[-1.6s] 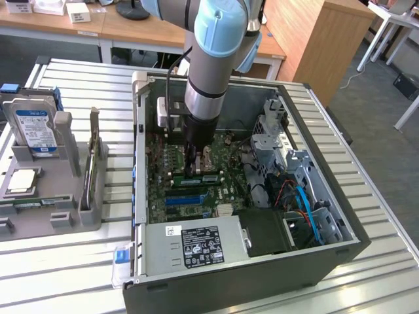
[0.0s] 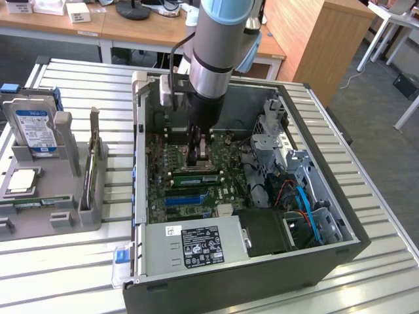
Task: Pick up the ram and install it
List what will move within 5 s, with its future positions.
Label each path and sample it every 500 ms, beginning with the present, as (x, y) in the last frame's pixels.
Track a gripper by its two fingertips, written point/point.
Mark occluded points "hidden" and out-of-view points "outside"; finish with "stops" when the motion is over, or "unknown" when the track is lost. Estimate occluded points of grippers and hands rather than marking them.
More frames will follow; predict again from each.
black robot gripper: (191, 165)/(191, 162) (195, 165)/(195, 162) (199, 164)/(199, 162) (204, 164)/(204, 162) stops

